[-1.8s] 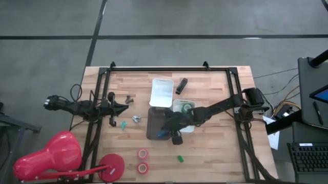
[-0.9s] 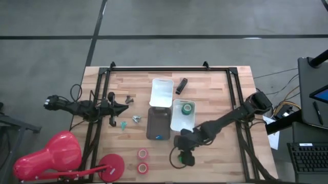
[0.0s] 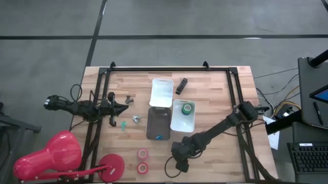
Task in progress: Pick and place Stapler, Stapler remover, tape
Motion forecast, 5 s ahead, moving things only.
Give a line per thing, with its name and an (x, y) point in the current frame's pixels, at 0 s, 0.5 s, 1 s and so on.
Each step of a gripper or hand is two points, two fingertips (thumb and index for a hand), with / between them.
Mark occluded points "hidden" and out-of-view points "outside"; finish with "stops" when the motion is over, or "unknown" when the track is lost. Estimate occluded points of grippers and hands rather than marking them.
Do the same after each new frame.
robot's right gripper: (179, 162)/(181, 155) (179, 159)/(180, 156) (177, 160)/(177, 157) (165, 141)/(165, 138) (159, 126)/(159, 124) (160, 125)/(161, 122) (161, 125)/(162, 122) (165, 127)/(166, 121) (184, 101)/(184, 96) (186, 88)/(185, 82) (186, 79)/(184, 71)

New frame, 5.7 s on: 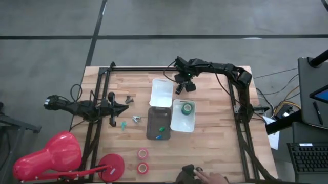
black stapler: (181, 86) (180, 86) (181, 80) (175, 83) (160, 119) (158, 123) (158, 118) stops
human hand: (201, 182)/(194, 171) (201, 183)/(195, 173) (204, 183)/(201, 175) outside outside outside outside outside outside outside outside
robot's right gripper: (185, 85)/(182, 78) (184, 87)/(183, 82) (187, 81)/(187, 78) (182, 85)/(182, 81) (168, 118)/(166, 114) (165, 125)/(163, 121) (166, 124)/(164, 118) (177, 118)/(177, 117) (198, 112)/(198, 112) (206, 114)/(206, 114) (208, 115)/(208, 115)

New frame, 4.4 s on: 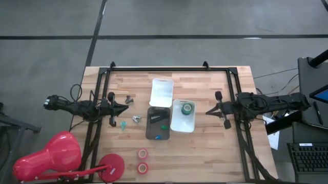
robot's left gripper: (129, 107)/(129, 108) (129, 107)/(129, 108) (129, 107)/(129, 108) (127, 104)/(127, 105) (125, 94)/(125, 94) (128, 93)/(133, 97) (131, 98)/(136, 102) (129, 98)/(134, 102) (129, 98)/(134, 103) (131, 100)/(133, 102) (132, 100)/(133, 101)

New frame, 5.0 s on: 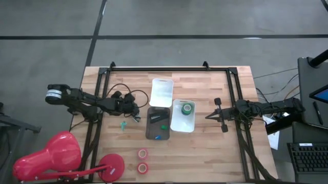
dark staple remover: hidden hidden hidden (144, 91) (155, 93) (160, 94) stops
robot's left gripper: (132, 100)/(133, 101) (133, 99)/(133, 99) (139, 94)/(139, 94) (145, 92)/(145, 92) (156, 92)/(156, 92) (161, 93)/(161, 93) (160, 93)/(161, 93) (160, 92)/(161, 94) (147, 104)/(148, 106) (137, 111)/(138, 115) (138, 114)/(139, 118)

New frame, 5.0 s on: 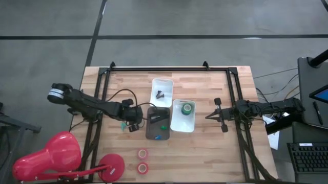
teal and silver staple remover: hidden hidden hidden hidden hidden (154, 97) (158, 92) (162, 95) (165, 100) stops
robot's left gripper: (138, 114)/(139, 118) (140, 114)/(140, 118) (140, 115)/(140, 117) (139, 117)/(139, 117) (137, 110)/(137, 110) (148, 95)/(148, 95) (158, 88)/(158, 88) (162, 92)/(162, 93) (163, 92)/(164, 93) (158, 92)/(160, 94) (140, 109)/(144, 113)

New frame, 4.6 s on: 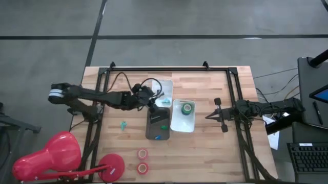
teal staple remover: (124, 125) hidden hidden (124, 125) (124, 125) (126, 126) (128, 127) (127, 128) (130, 128) stops
robot's left gripper: (154, 93)/(157, 96) (135, 112)/(140, 117) (120, 120)/(125, 124) (115, 122)/(120, 126) (118, 122)/(123, 126) (121, 122)/(125, 127) (126, 124)/(128, 128) (130, 125)/(131, 128) (129, 124)/(130, 126) (128, 124)/(131, 127) (130, 124)/(132, 128)

